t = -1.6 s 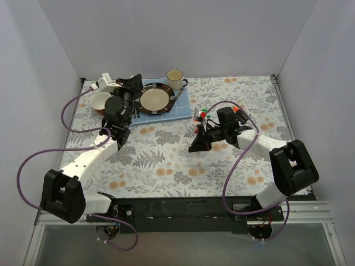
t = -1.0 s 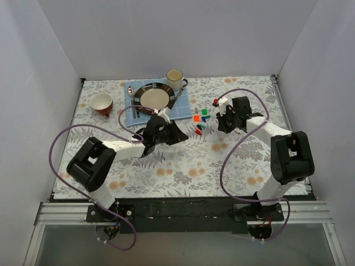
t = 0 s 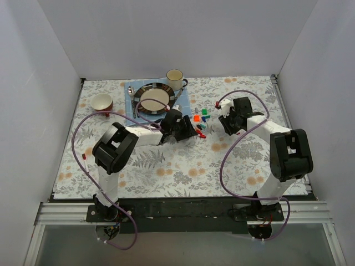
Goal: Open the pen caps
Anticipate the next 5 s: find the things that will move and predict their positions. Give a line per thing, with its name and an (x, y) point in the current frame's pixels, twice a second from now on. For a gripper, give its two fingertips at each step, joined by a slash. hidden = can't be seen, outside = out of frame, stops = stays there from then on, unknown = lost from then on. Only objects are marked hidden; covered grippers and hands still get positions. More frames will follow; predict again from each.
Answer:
white pen body: (86, 165) hidden hidden hidden (86, 165) (86, 165) hidden hidden (93, 159) (104, 152) (123, 150)
red pen cap: (84, 157) hidden hidden hidden hidden hidden hidden hidden (92, 150) (98, 147) (118, 143)
robot's left gripper: (189, 136)/(196, 133) (158, 122)/(174, 118) (113, 128)/(130, 118) (88, 139)/(104, 126) (82, 150)/(92, 137) (81, 156)/(87, 146) (82, 160)/(87, 151) (84, 157)/(87, 152) (90, 152)/(92, 147) (94, 147)/(95, 145) (114, 141)/(115, 140)
robot's right gripper: (225, 131)/(229, 128) (215, 128)/(217, 124) (210, 132)/(211, 128) (209, 133)/(211, 128) (210, 136)/(211, 131) (210, 136)/(211, 132) (210, 136)/(211, 132) (210, 136)/(211, 132) (210, 136)/(211, 131) (210, 135)/(211, 131) (204, 139)/(205, 134)

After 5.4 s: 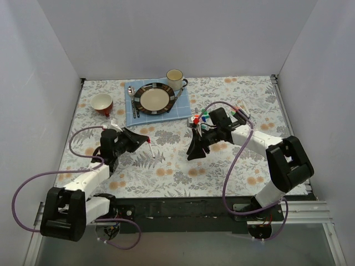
white pen body: (151, 150) (172, 152) (183, 150) (186, 148) (187, 149) (188, 149) (187, 149) (182, 151) hidden hidden hidden
red pen cap: (149, 141) (169, 142) (180, 140) (183, 140) (183, 142) hidden hidden hidden hidden (187, 144) hidden
robot's left gripper: (146, 138)/(147, 137) (170, 141)/(171, 141) (179, 138)/(180, 137) (177, 140)/(185, 136) (174, 140)/(184, 137) (180, 141)/(186, 139) (183, 140)/(185, 140) (146, 100)/(148, 100) (160, 110)/(161, 109) (186, 143)/(188, 142) (190, 138)/(193, 137)
robot's right gripper: (187, 158)/(187, 154) (181, 159)/(182, 152) (179, 157)/(181, 152) (180, 150)/(180, 150) (184, 154)/(184, 154) (185, 155)/(185, 155) (184, 155)/(184, 155) (178, 154)/(178, 154) (203, 136)/(203, 136) (225, 132)/(225, 132) (229, 137)/(232, 134)

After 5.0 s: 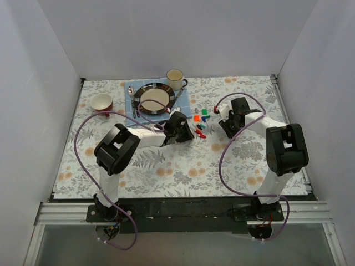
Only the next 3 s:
robot's left gripper: (190, 138)/(193, 137) (186, 136)/(196, 133) (162, 117)/(180, 116) (137, 128)/(155, 129) (153, 125)/(171, 125) (135, 122)/(154, 125) (117, 111)/(138, 112)
robot's right gripper: (229, 137)/(232, 134) (232, 132)/(236, 129) (233, 120)/(242, 113) (240, 120)/(251, 111) (247, 117)/(261, 107) (255, 113)/(272, 103) (266, 105)/(289, 99)

